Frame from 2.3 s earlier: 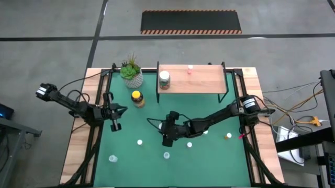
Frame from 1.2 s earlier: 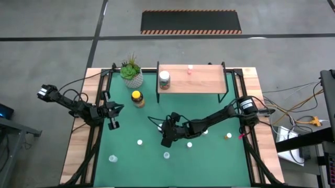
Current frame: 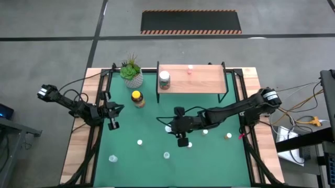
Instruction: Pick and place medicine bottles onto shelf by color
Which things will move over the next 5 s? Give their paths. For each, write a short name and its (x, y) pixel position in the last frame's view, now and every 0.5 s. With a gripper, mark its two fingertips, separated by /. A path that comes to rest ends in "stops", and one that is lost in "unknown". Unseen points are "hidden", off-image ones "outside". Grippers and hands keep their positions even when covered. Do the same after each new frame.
pink bottle with white cap: (167, 130) (172, 130) (177, 131) (181, 133) (185, 134) (187, 131) (188, 124) (188, 107) (181, 90) (177, 84) (177, 83)
robot's left gripper: (126, 108)/(126, 108) (127, 108)/(127, 108) (130, 110)/(130, 110) (133, 113)/(133, 113) (134, 113)/(134, 113) (135, 113)/(135, 113) (138, 115)/(138, 115) (138, 113)/(138, 113) (134, 110)/(134, 110) (134, 110)/(134, 110) (130, 107)/(130, 107)
robot's right gripper: (168, 131)/(168, 125) (173, 132)/(172, 126) (181, 132)/(179, 126) (185, 137)/(182, 131) (186, 138)/(183, 132) (186, 135)/(183, 128) (189, 129)/(186, 123) (190, 112)/(188, 106) (179, 90)/(179, 85) (177, 86)/(176, 80) (180, 83)/(179, 75)

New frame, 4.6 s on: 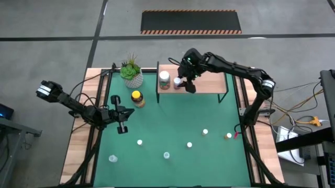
robot's left gripper: (134, 110)/(134, 110) (128, 105)/(128, 105) (129, 104)/(129, 104) (128, 103)/(128, 103) stops
robot's right gripper: (177, 86)/(176, 80) (181, 82)/(180, 74) (177, 86)/(177, 81) (176, 80)/(176, 80) (177, 77)/(177, 77) (179, 79)/(179, 79) (176, 79)/(176, 79) (177, 77)/(177, 77) (174, 82)/(174, 82) (176, 79)/(176, 79) (177, 78)/(177, 78)

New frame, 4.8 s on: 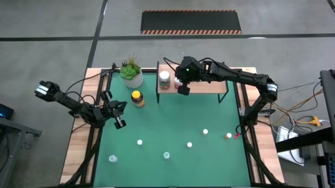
brown bottle with yellow cap: (138, 99) (138, 99) (138, 99) (138, 99) (138, 99) (138, 99) (138, 99) (138, 98) (138, 98) (142, 99) (145, 100)
robot's left gripper: (126, 102)/(126, 102) (126, 102)/(126, 102) (126, 102)/(126, 102) (127, 103)/(127, 103) (136, 110)/(136, 110) (137, 100)/(139, 103) (130, 97)/(138, 104) (130, 98)/(139, 103) (133, 99)/(142, 104) (134, 95)/(142, 100) (139, 100)/(145, 105)
robot's right gripper: (177, 77)/(177, 77) (177, 80)/(177, 80) (177, 80)/(177, 80) (181, 90)/(181, 90) (181, 122)/(181, 122) stops

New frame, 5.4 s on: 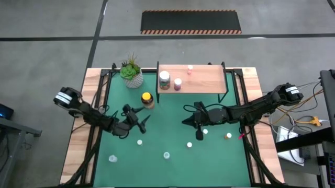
brown bottle with yellow cap: (148, 101) (148, 101) (148, 101) (149, 101) (151, 102) (154, 104) (156, 107) (160, 114) (163, 118) stops
robot's left gripper: (145, 108)/(150, 116) (142, 103)/(147, 111) (139, 95)/(146, 104) (144, 97)/(150, 106) (145, 98)/(152, 106) (149, 98)/(155, 105) (151, 104)/(156, 111) (156, 114)/(160, 122) stops
robot's right gripper: (181, 123)/(181, 122) (182, 126)/(182, 120) (182, 127)/(182, 119) (182, 128)/(182, 119) (182, 127)/(182, 119) (182, 127)/(182, 119) (183, 128)/(183, 120) (179, 129)/(179, 120) (166, 125)/(167, 115) (159, 120)/(162, 112) (160, 118)/(163, 109)

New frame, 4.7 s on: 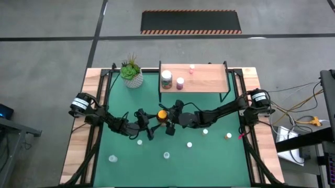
brown bottle with yellow cap: (163, 118) (163, 118) (162, 119) (164, 119) (178, 109) (194, 96) (211, 83) (214, 80) stops
robot's left gripper: (157, 116)/(161, 124) (157, 116)/(161, 124) (157, 116)/(161, 125) (157, 117)/(161, 125) (158, 118)/(161, 129) (154, 110)/(157, 123) (152, 108)/(155, 121) stops
robot's right gripper: (160, 118)/(163, 109) (161, 118)/(164, 109) (160, 119)/(162, 112) (161, 120)/(164, 113) (166, 121)/(167, 114) (188, 96)/(191, 88) (210, 77)/(215, 72) (215, 77)/(220, 72) (214, 77)/(219, 71) (215, 75)/(221, 69) (212, 72)/(215, 69)

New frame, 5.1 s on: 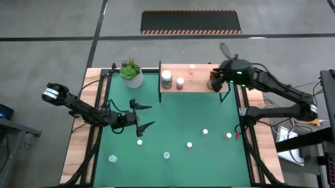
robot's right gripper: (210, 72)/(211, 70) (208, 72)/(208, 71) (216, 68)/(216, 68) (219, 72)/(219, 72) (219, 70)/(220, 70) (211, 91)/(211, 91) (206, 113)/(206, 113) (203, 124)/(204, 124) (203, 129)/(203, 129) (202, 134)/(207, 128) (204, 136)/(207, 131)

